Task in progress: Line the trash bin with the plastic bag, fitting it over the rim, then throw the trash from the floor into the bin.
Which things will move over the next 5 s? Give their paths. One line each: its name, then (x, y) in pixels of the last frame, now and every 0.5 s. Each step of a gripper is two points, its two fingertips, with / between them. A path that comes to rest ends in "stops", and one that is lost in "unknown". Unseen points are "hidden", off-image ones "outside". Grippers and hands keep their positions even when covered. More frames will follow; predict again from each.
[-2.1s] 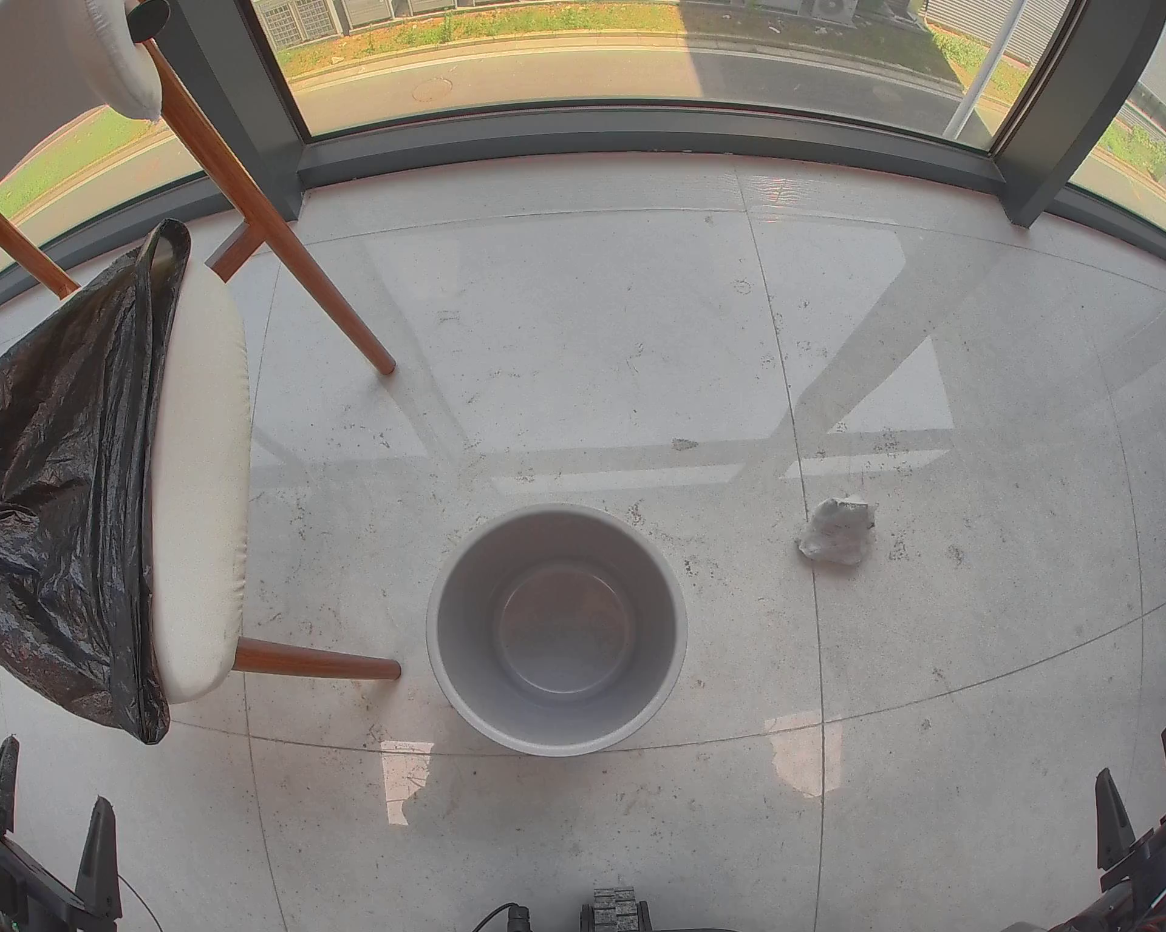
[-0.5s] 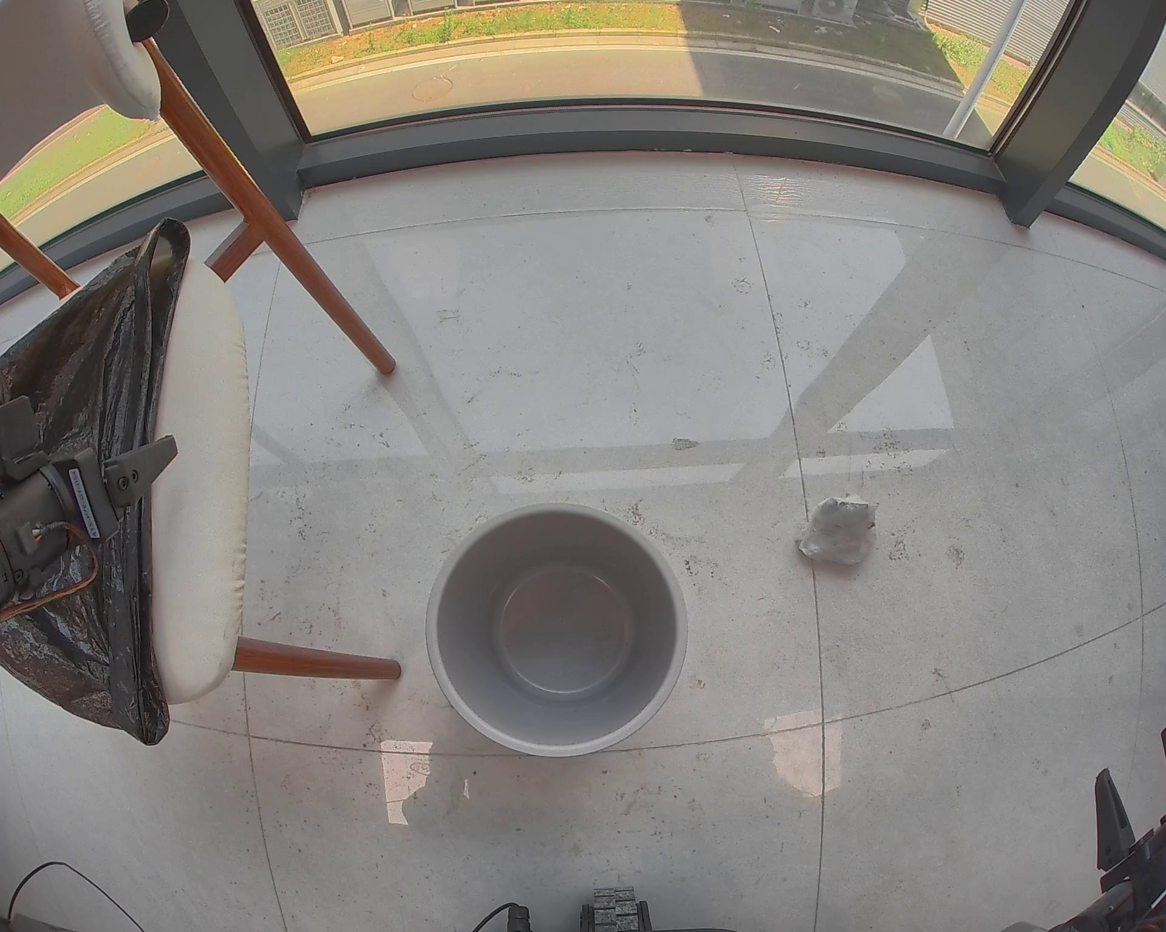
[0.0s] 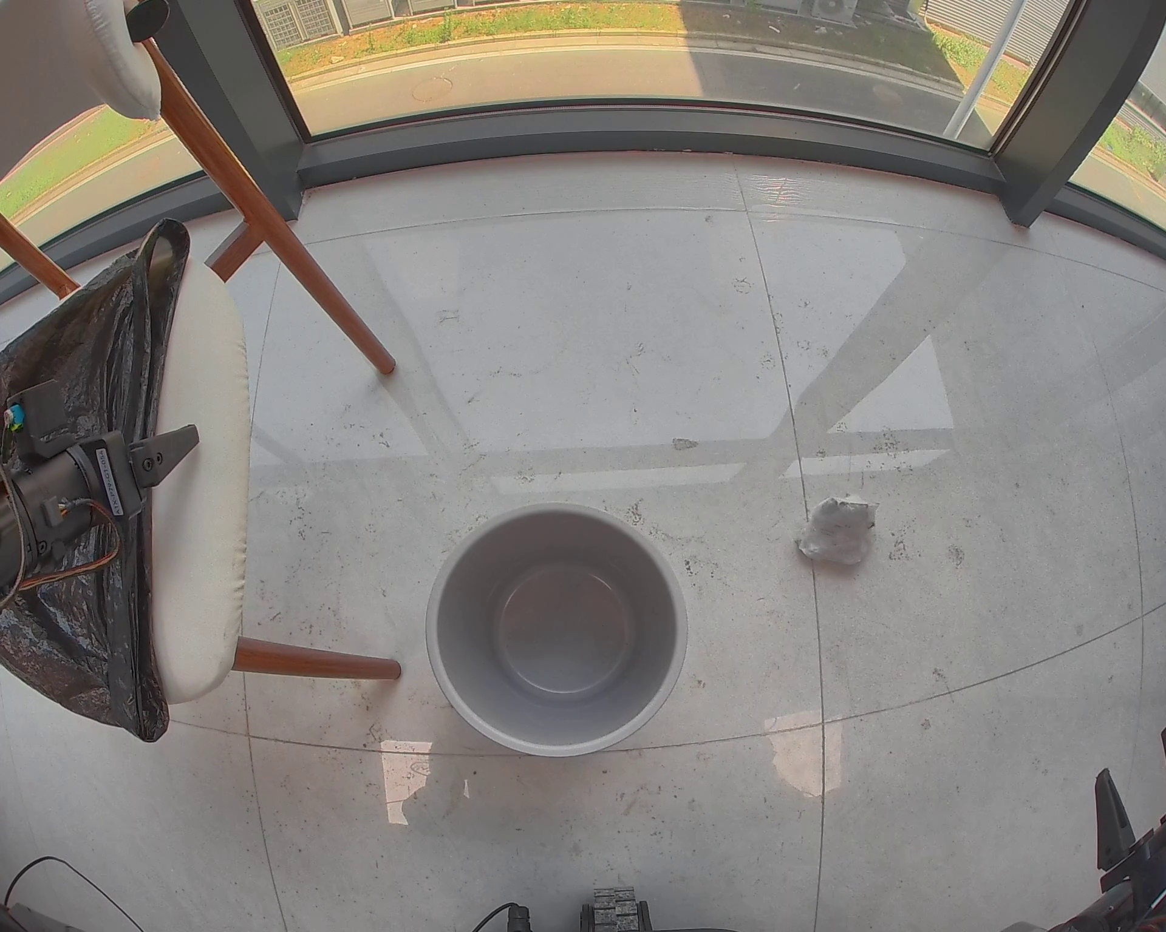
black plastic bag: (76, 488) (76, 486) (75, 488) (76, 493) (71, 491) (71, 488) (87, 484) (128, 466) (168, 448) (310, 446) (455, 528)
robot's left gripper: (111, 452)/(189, 433) (117, 446)/(184, 428) (149, 445)/(155, 444) (146, 449)/(151, 447) (135, 448)/(137, 444) (126, 394)/(127, 387) (145, 367)/(144, 359) (176, 334)/(173, 323) (252, 328)/(251, 319) (467, 325)/(471, 317) (646, 466)/(656, 460)
robot's right gripper: (1103, 775)/(1163, 736) (1102, 776)/(1163, 736) (1103, 776)/(1163, 736) (1103, 775)/(1163, 736) (1103, 775)/(1163, 736) (1102, 776)/(1163, 736) (1114, 766)/outside outside outside/(1142, 455) (1025, 299)/(1030, 396) (924, 258)/(962, 362)

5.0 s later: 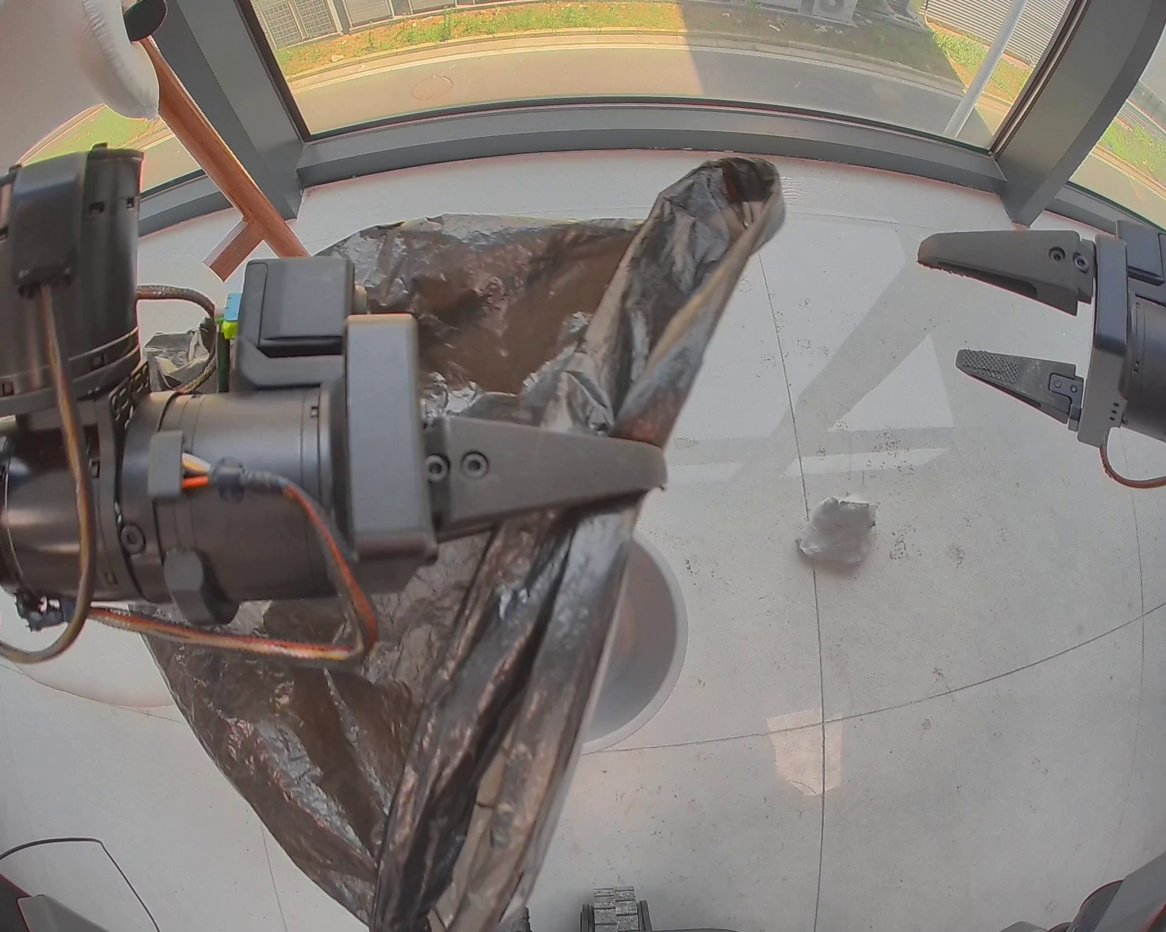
black plastic bag: (455, 528) (638, 573) (805, 612) (772, 641) (644, 632) (577, 596) (527, 562) (473, 549) (419, 536) (417, 539) (495, 568)
robot's left gripper: (646, 466)/(656, 460) (812, 635)/(829, 635) (927, 782)/(946, 786) (738, 740)/(751, 746) (642, 685)/(654, 690) (594, 613)/(604, 617) (505, 472)/(513, 470) (414, 469)/(421, 466) (372, 412)/(378, 408) (407, 498)/(414, 498) (495, 551)/(504, 554)
robot's right gripper: (924, 258)/(962, 362) (988, 246)/(1020, 339) (1011, 266)/(1043, 354) (1011, 317)/(1043, 396) (1008, 336)/(1040, 411) (1006, 384)/(1040, 442) (1000, 398)/(1033, 451) (999, 400)/(1032, 453) (995, 401)/(1028, 453) (995, 404)/(1028, 455) (991, 410)/(1025, 461)

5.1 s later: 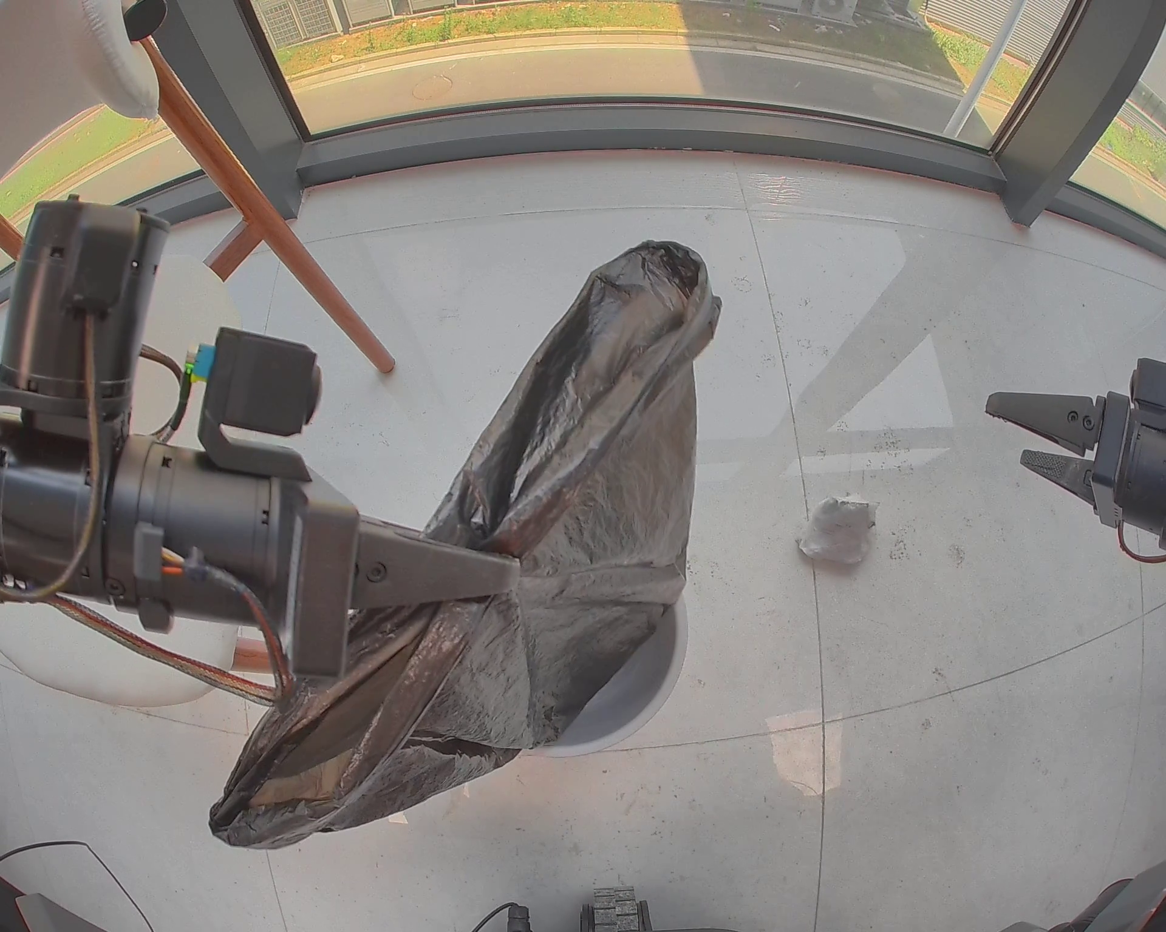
black plastic bag: (510, 573) (519, 597) (526, 606) (528, 613) (529, 616) (528, 619) (525, 623) (579, 615) stops
robot's left gripper: (502, 566)/(510, 570) (514, 608)/(523, 614) (536, 633)/(545, 638) (538, 640)/(547, 645) (540, 642)/(549, 648) (550, 645)/(559, 651) (542, 647)/(567, 662) (519, 625)/(642, 693) (508, 620)/(624, 675) (509, 612)/(619, 657) (547, 627)/(552, 629)
robot's right gripper: (989, 411)/(1023, 462) (904, 477)/(941, 523) (779, 455)/(835, 505) (680, 448)/(753, 499) (646, 504)/(703, 534) (639, 520)/(643, 522) (644, 527)/(648, 529) (668, 507)/(672, 509) (675, 503)/(679, 506) (677, 501)/(680, 503) (704, 523)/(707, 525)

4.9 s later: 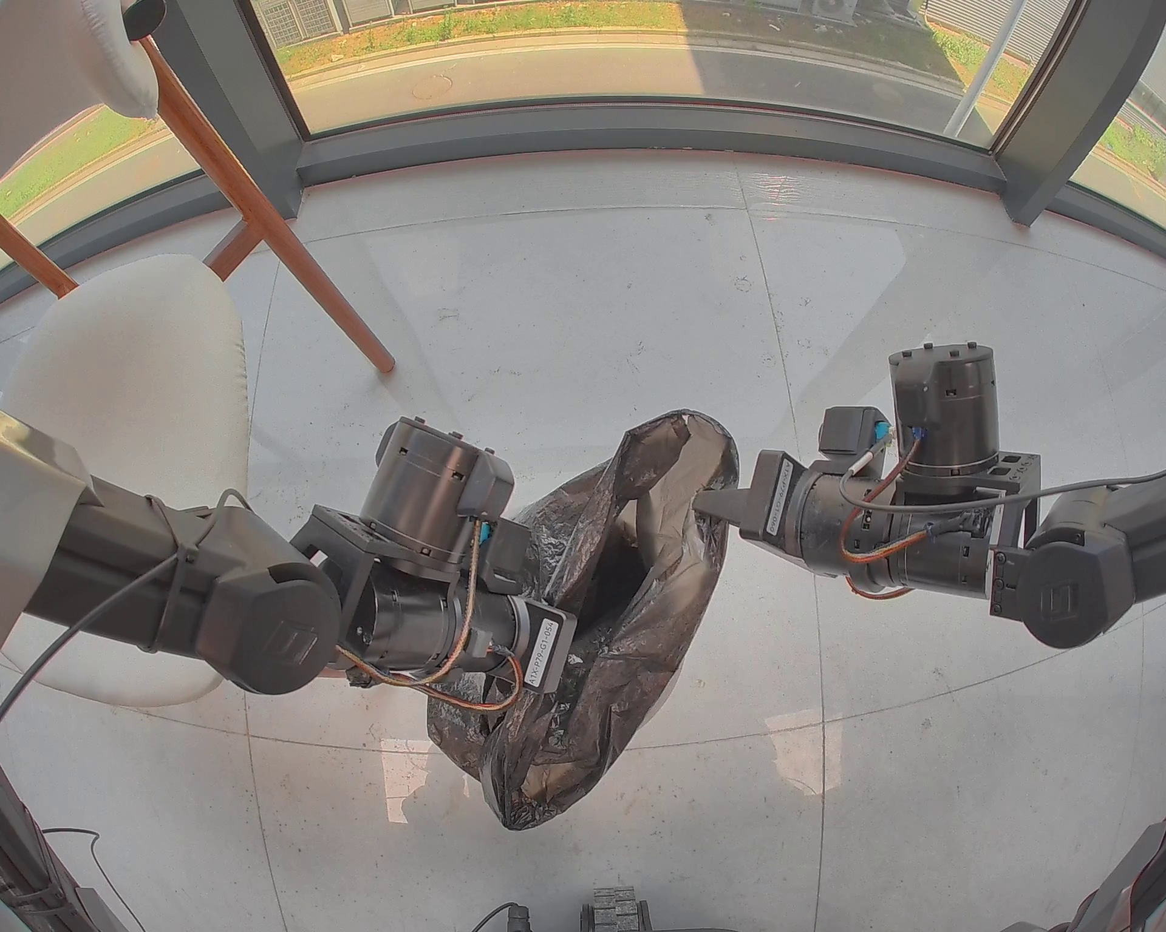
black plastic bag: (583, 615) (582, 615) (580, 615) (576, 615) (564, 614) (560, 613) (559, 616) (558, 619) (555, 622) (551, 624) (547, 626)
robot's left gripper: (551, 629)/(556, 631) (520, 580)/(525, 581) (488, 572)/(493, 573) (492, 537)/(497, 538) (463, 527)/(468, 527) (432, 527)/(436, 528) (412, 510)/(416, 512) (368, 512)/(457, 556) (389, 581)/(478, 639) (423, 637)/(427, 640) (388, 659)/(392, 662)
robot's right gripper: (697, 510)/(701, 511) (737, 563)/(741, 563) (763, 583)/(766, 582) (715, 540)/(732, 537) (714, 538)/(785, 524) (740, 526)/(811, 513) stops

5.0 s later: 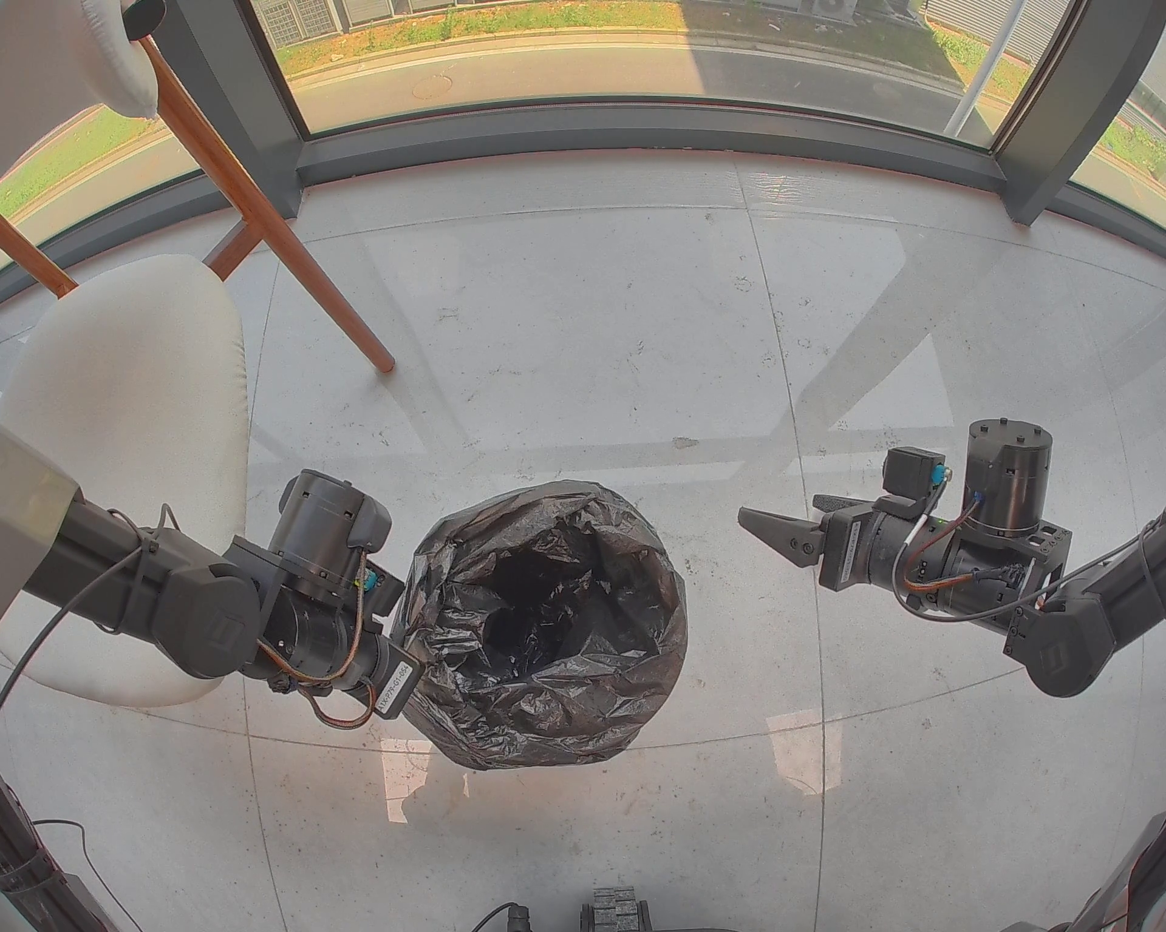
crumpled white tissue: hidden (838, 532) (838, 532) (838, 532) (838, 532) (838, 532) (837, 533) (837, 530) (836, 506) (734, 524) (603, 566)
robot's left gripper: (388, 659)/(392, 662) (335, 640)/(419, 704) (328, 635)/(414, 703) (402, 617)/(502, 682) (402, 514)/(519, 573) (359, 417)/(488, 456) (348, 406)/(477, 441) (346, 408)/(475, 442) (341, 399)/(470, 432) (335, 393)/(465, 426) (326, 362)/(455, 386)
robot's right gripper: (743, 520)/(814, 507) (781, 508)/(849, 501) (842, 496)/(904, 498) (884, 508)/(943, 508) (866, 507)/(916, 550) (847, 475)/(886, 536) (833, 485)/(869, 543) (846, 527)/(849, 532) (870, 464)/(873, 471) (745, 497)/(753, 505) (611, 537)/(624, 548)

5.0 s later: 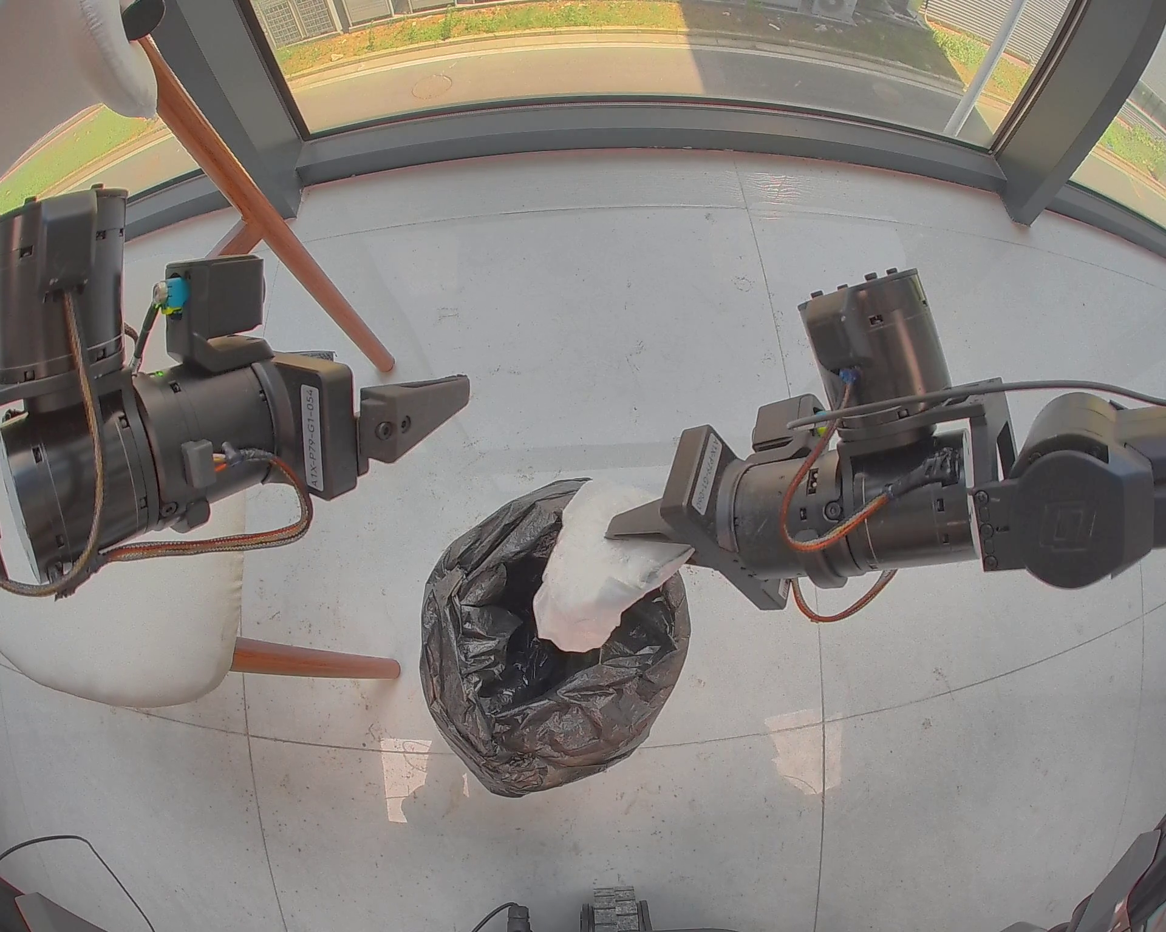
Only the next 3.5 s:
crumpled white tissue: (603, 566) (560, 601) (547, 615) stops
robot's left gripper: (326, 362)/(455, 386) (303, 348)/(432, 367) (95, 372)/(190, 351) outside/(61, 536) (23, 754)/(85, 762) (80, 791)/(167, 845) (61, 788)/(145, 830) (61, 787)/(147, 834)
robot's right gripper: (611, 537)/(624, 548) (616, 459)/(707, 546) (982, 359)/(1027, 466) outside (1105, 764)/(1162, 733) (1102, 776)/(1162, 738) stops

